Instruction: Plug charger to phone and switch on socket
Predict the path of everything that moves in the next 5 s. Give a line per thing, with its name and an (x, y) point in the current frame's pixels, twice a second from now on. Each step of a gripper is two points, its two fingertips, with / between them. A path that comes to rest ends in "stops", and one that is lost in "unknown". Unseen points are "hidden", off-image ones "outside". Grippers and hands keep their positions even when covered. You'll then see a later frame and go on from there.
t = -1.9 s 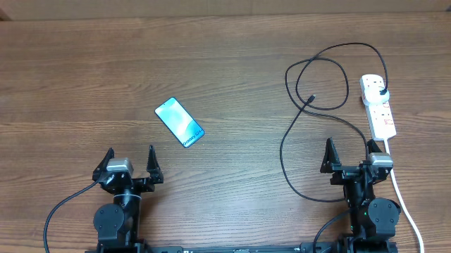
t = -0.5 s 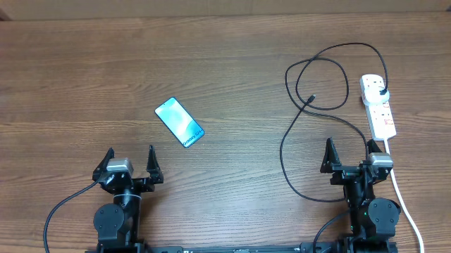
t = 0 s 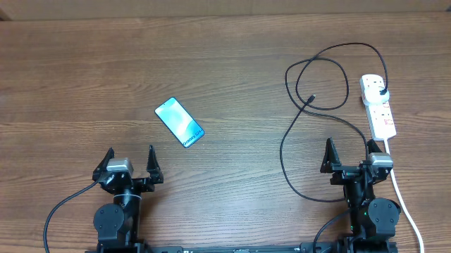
robot's left gripper: (113, 150)/(151, 147) (113, 150)/(151, 147) (113, 150)/(151, 147) (113, 150)/(151, 147) (114, 150)/(151, 147) (116, 158)/(152, 152) (116, 128)/(154, 121) (134, 103)/(173, 99) (133, 119)/(167, 100) (146, 117)/(173, 95) (164, 131)/(188, 110)

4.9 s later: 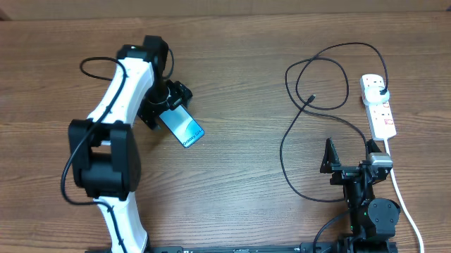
smartphone with blue screen: (180, 122) (180, 122) (180, 122) (180, 123) (180, 123) (180, 124) (180, 125) (180, 127) (182, 129) (187, 134) (196, 140)
robot's left gripper: (161, 127)/(185, 106) (166, 131)/(190, 111) (170, 130)/(194, 111) (166, 135)/(191, 117) (166, 134)/(191, 116) (168, 133)/(188, 118) (168, 130)/(190, 121) (169, 128)/(191, 122) (172, 133)/(194, 128) (176, 136)/(199, 131) (186, 145)/(208, 139)

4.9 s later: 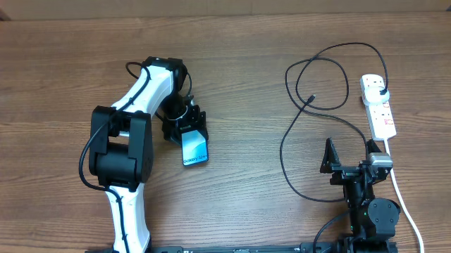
smartphone with blue screen: (193, 140) (211, 138) (222, 138) (224, 140) (226, 138) (228, 135) (229, 133) (230, 131) stops
robot's left gripper: (184, 144)/(206, 138) (207, 144)/(225, 132) (216, 147)/(232, 132) (216, 149)/(232, 133) (220, 146)/(234, 128) (223, 144)/(236, 125) (224, 142)/(236, 124) (225, 139)/(237, 121) stops
robot's right gripper: (330, 140)/(368, 140) (330, 140)/(368, 140) (330, 140)/(368, 140) (330, 140)/(368, 140) (330, 140)/(368, 140) (330, 140)/(368, 140) (330, 140)/(368, 140) (330, 140)/(368, 140) (332, 138)/(371, 138) (302, 155)/(313, 151) (305, 157)/(322, 158)

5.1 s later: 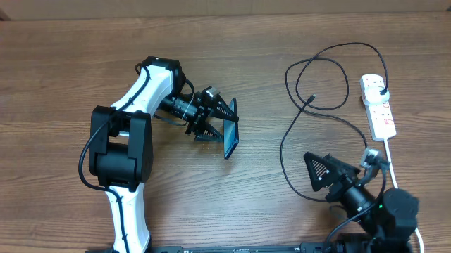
smartphone with blue screen: (231, 129) (231, 128) (232, 126) (233, 125) (233, 125) (233, 125) (233, 125) (231, 123) (230, 126) (259, 132) (283, 138)
robot's left gripper: (226, 137)/(237, 120) (226, 136)/(237, 119) (228, 134)/(238, 117) (228, 134)/(238, 116) (228, 134)/(239, 116) (228, 134)/(239, 116) (228, 134)/(238, 116) (227, 133)/(237, 116) (224, 138)/(238, 114) (203, 127)/(213, 102) (164, 148)/(193, 157)
robot's right gripper: (307, 154)/(325, 155) (270, 145)/(295, 145) (221, 157)/(255, 153) (222, 141)/(251, 141) (219, 135)/(243, 136) (222, 133)/(235, 133) (229, 129)/(235, 129) (232, 129)/(234, 129) (234, 132)/(234, 132) (271, 142)/(271, 142) (286, 145)/(286, 145)

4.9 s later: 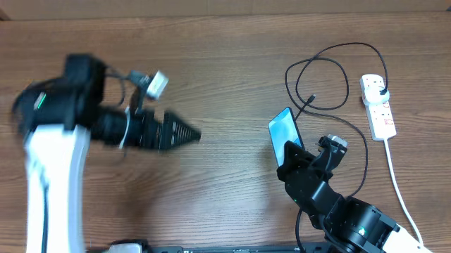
smartphone with blue screen: (287, 138) (267, 139) (266, 132) (254, 121) (234, 127) (228, 146) (229, 145) (228, 149) (228, 158) stops
robot's left gripper: (175, 137)/(198, 139) (120, 193)/(163, 196) (174, 146)/(188, 135) (216, 145)/(213, 119) (232, 151)/(230, 123) (230, 144)/(229, 128) (230, 140)/(229, 137) (227, 144)/(227, 143) (224, 156)/(224, 155) stops
robot's right gripper: (290, 145)/(290, 145) (262, 145)/(262, 145) (275, 142)/(275, 142) (262, 116)/(262, 116) (241, 138)/(241, 138) (237, 148)/(237, 148) (237, 146)/(237, 146) (236, 140)/(242, 152) (268, 126)/(284, 134) (303, 100)/(316, 107) (300, 101)/(309, 105)

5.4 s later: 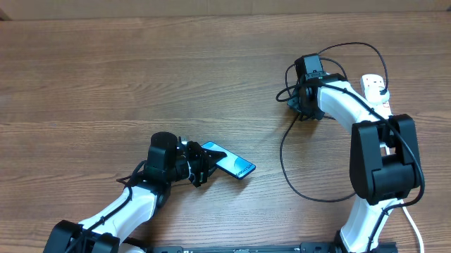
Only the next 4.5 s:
smartphone with blue screen: (228, 160) (228, 161) (229, 162) (219, 153) (211, 124) (215, 122) (219, 122) stops
robot's left gripper: (224, 157)/(224, 155) (224, 157)/(224, 155) (226, 158)/(226, 157) (218, 148)/(218, 147) (213, 118)/(213, 118) (216, 114)/(216, 114) (225, 117)/(225, 117) stops
robot's right gripper: (300, 104)/(308, 108) (300, 105)/(303, 106) (301, 107)/(301, 107) (292, 94)/(292, 94) (266, 150)/(266, 150) (248, 183)/(248, 183) (249, 180)/(249, 180) (246, 180)/(246, 180) (245, 178)/(245, 178) (244, 176)/(244, 176)

